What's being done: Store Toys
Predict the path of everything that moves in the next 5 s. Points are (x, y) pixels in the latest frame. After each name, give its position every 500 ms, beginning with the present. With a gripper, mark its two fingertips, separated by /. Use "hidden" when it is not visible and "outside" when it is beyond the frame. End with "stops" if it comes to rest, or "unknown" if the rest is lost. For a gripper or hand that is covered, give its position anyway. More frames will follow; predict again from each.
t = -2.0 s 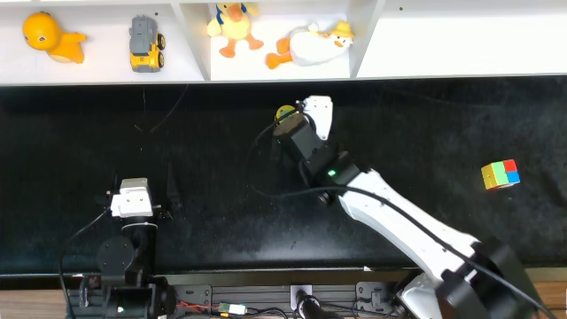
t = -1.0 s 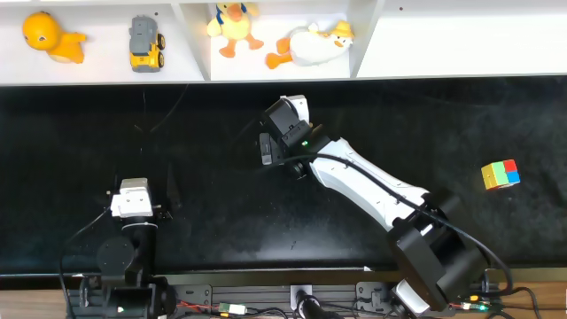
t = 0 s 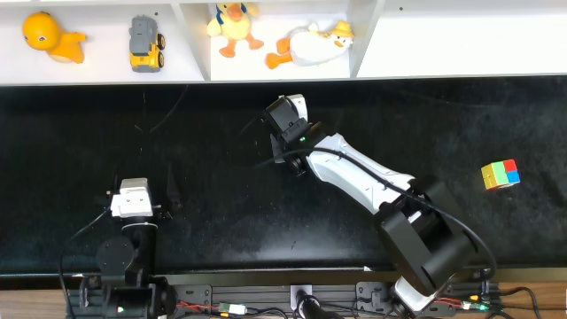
yellow rattle drum with wooden handle: hidden hidden hidden (330, 137) (396, 123) (408, 101) (420, 78) (415, 45) (400, 29) (393, 29) (387, 29)
robot's right gripper: (282, 143)/(303, 139) (289, 142)/(293, 142) (295, 147)/(299, 146) (334, 161)/(338, 161) (391, 149)/(396, 149) (425, 127)/(430, 127) (424, 103)/(430, 103) (412, 62)/(417, 62) (399, 52)/(404, 51) (390, 51)/(395, 50) (386, 55)/(390, 54)

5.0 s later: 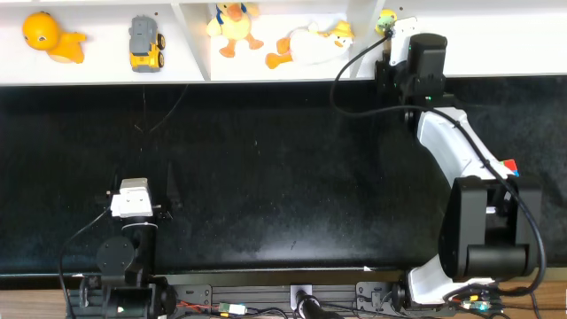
robot's right gripper: (386, 55)/(390, 54) (381, 57)/(391, 55) (377, 65)/(395, 62) (386, 83)/(405, 79) (382, 135)/(425, 127) (382, 139)/(428, 131) (381, 143)/(427, 135) (442, 163)/(491, 171) (471, 194)/(519, 205) (501, 203)/(550, 211) (492, 189)/(537, 187)

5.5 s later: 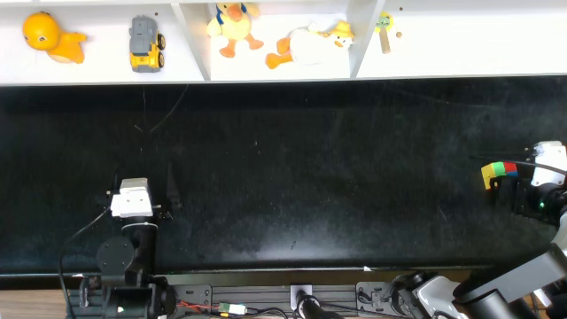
multicolored puzzle cube: (501, 175) (501, 175) (501, 175) (499, 174) (503, 171) (497, 141) (492, 119) (490, 95) (489, 71) (487, 53) (486, 49)
robot's right gripper: (491, 182)/(535, 179) (480, 178)/(522, 171) (480, 180)/(521, 173) (482, 180)/(517, 175) (491, 178)/(512, 176) (491, 148)/(513, 146) (476, 122)/(499, 119) (500, 94)/(525, 92) (498, 67)/(524, 65) (475, 52)/(499, 49) (476, 54)/(499, 52)

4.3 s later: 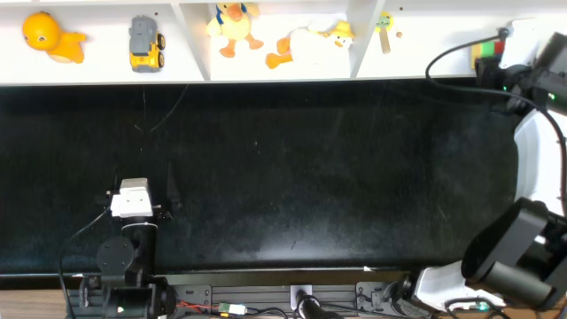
robot's right gripper: (478, 61)/(501, 58) (474, 55)/(497, 53) (469, 54)/(510, 50) (472, 50)/(519, 47) (462, 85)/(513, 85) (413, 115)/(461, 118) (407, 147)/(453, 157) (403, 163)/(447, 173) (405, 157)/(450, 167) (388, 158)/(436, 159) (392, 158)/(439, 158)

